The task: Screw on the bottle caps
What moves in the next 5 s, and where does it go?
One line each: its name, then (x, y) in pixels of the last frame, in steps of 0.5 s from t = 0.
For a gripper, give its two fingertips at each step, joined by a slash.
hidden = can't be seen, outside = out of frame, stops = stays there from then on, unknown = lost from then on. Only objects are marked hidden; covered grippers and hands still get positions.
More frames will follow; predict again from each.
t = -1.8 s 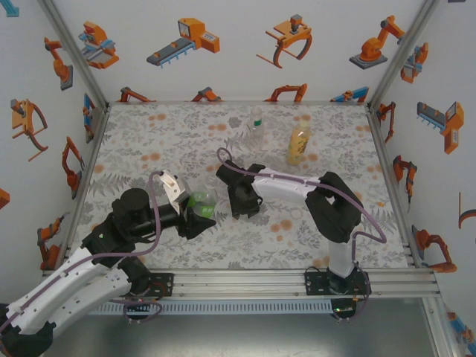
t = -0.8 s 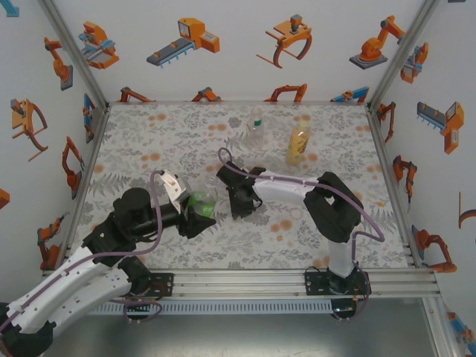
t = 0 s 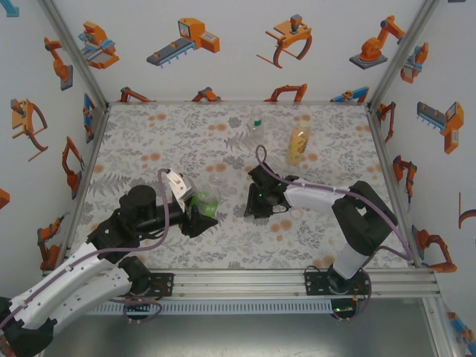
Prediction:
green-labeled bottle: (207, 200) (203, 201) (203, 200) (204, 201) (207, 208) (213, 215) (220, 222) (223, 227) (226, 233) (225, 236) (225, 239)
translucent bottle cap: (250, 217) (250, 217) (250, 217) (250, 217) hidden hidden hidden hidden (248, 223) (247, 226) (246, 229)
robot's left gripper: (210, 198)/(217, 210) (207, 198)/(214, 210) (207, 197)/(214, 210) (208, 197)/(215, 209) (209, 201)/(216, 214) (215, 210)/(219, 225) (223, 218)/(224, 234) (228, 226)/(227, 242) (229, 228)/(227, 244) (228, 232)/(226, 248) (228, 235)/(226, 251)
robot's right gripper: (248, 204)/(255, 206) (246, 199)/(257, 199) (243, 206)/(254, 205) (243, 206)/(252, 205) (246, 202)/(255, 201) (246, 194)/(254, 191) (246, 209)/(249, 199) (245, 221)/(245, 209) (245, 223)/(244, 211) (244, 227)/(242, 215) (243, 231)/(241, 219)

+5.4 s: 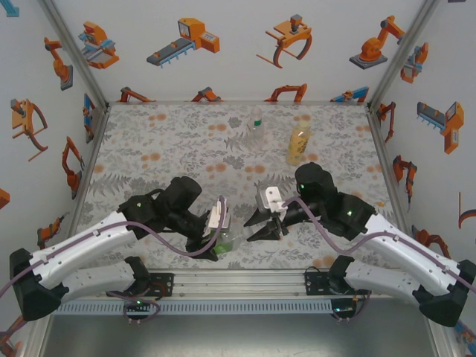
green-labeled bottle: (226, 240) (225, 236) (225, 227) (227, 222) (230, 223) (231, 230) (231, 232) (231, 234) (231, 234) (228, 231) (227, 226)
translucent bottle cap: (248, 232) (244, 227) hidden (242, 213) (246, 213) (250, 221) (250, 223) (250, 225) (250, 226) (244, 222) (241, 217)
robot's left gripper: (229, 238)/(226, 254) (230, 234)/(228, 249) (227, 223)/(228, 238) (229, 217)/(230, 233) (235, 218)/(235, 234) (237, 228)/(235, 243) (236, 233)/(234, 248) (236, 235)/(233, 250) (236, 235)/(233, 250) (230, 227)/(229, 242) (226, 222)/(227, 237)
robot's right gripper: (244, 235)/(241, 223) (239, 221)/(239, 212) (242, 200)/(248, 203) (249, 195)/(253, 202) (253, 186)/(265, 192) (255, 207)/(263, 191) (250, 233)/(248, 214) (247, 232)/(245, 216) (246, 229)/(245, 217) (244, 206)/(248, 204) (246, 201)/(250, 206)

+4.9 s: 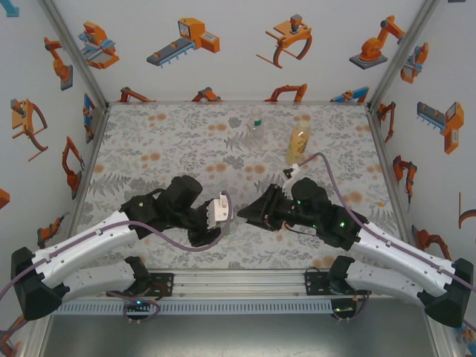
green-labeled bottle: (226, 225) (228, 226) (230, 230) (230, 230) (230, 231) (229, 231) (228, 231) (226, 231) (227, 224) (230, 221) (248, 196)
robot's left gripper: (226, 222)/(227, 237) (232, 223)/(232, 238) (234, 226)/(233, 242) (234, 228)/(233, 243) (234, 228)/(233, 243) (234, 228)/(232, 244) (233, 229)/(232, 245) (230, 229)/(229, 244) (228, 220)/(229, 235) (228, 208)/(231, 232) (222, 204)/(228, 228)
robot's right gripper: (246, 201)/(250, 206) (242, 194)/(252, 199) (248, 209)/(255, 195) (246, 230)/(243, 209) (243, 230)/(240, 212) (242, 228)/(239, 212) (240, 224)/(239, 214) (236, 210)/(239, 204) (241, 196)/(247, 198) (242, 194)/(249, 197) (258, 171)/(267, 173)

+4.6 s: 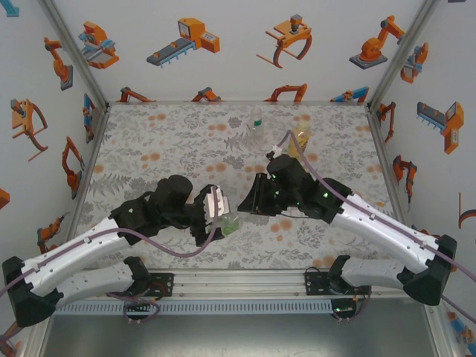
green-labeled bottle: (231, 221) (254, 187) (260, 164) (260, 152) (269, 154) stops
robot's left gripper: (228, 206)/(231, 231) (219, 201)/(226, 226) (206, 201)/(218, 222) (200, 200)/(214, 219) (200, 200)/(215, 219) (200, 200)/(215, 219) (201, 200)/(216, 219) (200, 200)/(214, 219) (197, 199)/(212, 218) stops
robot's right gripper: (244, 194)/(251, 196) (263, 164)/(272, 165) (262, 134)/(270, 133) (253, 128)/(261, 126) (266, 130)/(274, 128) (269, 128)/(277, 126) (267, 129)/(280, 126) (260, 119)/(278, 117) (252, 116)/(271, 114) (246, 104)/(263, 101) (248, 105)/(258, 103)

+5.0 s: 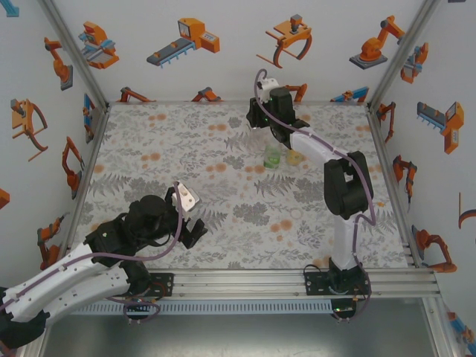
clear bottle with white-green label: (256, 130) (250, 131) (241, 148) (243, 186) (242, 197) (239, 200) (235, 200) (227, 190) (226, 186) stops
robot's left gripper: (195, 201)/(211, 220) (195, 200)/(210, 219) (196, 198)/(211, 217) (208, 195)/(221, 221) (228, 194)/(235, 224) (241, 204)/(242, 225) (240, 206)/(241, 223) (228, 194)/(232, 209) (222, 190)/(229, 203) stops
robot's right gripper: (248, 105)/(258, 103) (246, 104)/(256, 102) (236, 111)/(245, 106) (243, 160)/(245, 151) (241, 181)/(238, 169) (236, 179)/(233, 166) (234, 180)/(233, 166) (246, 166)/(254, 150) (274, 173)/(287, 170) (292, 193)/(305, 195) (291, 199)/(304, 201)

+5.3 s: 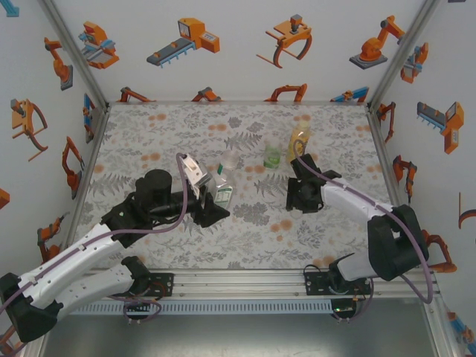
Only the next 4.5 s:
translucent bottle cap: (296, 213) (296, 213) (296, 213) (296, 213) (296, 213) (296, 213) (296, 213) (296, 213) (296, 213) (274, 213)
robot's right gripper: (291, 198)/(303, 200) (290, 197)/(302, 200) (290, 200)/(302, 202) (293, 197)/(306, 200) (293, 199)/(306, 202) (293, 201)/(306, 203) (293, 199)/(306, 201) (292, 200)/(304, 202) (295, 200)/(299, 201) (274, 201)/(278, 203)

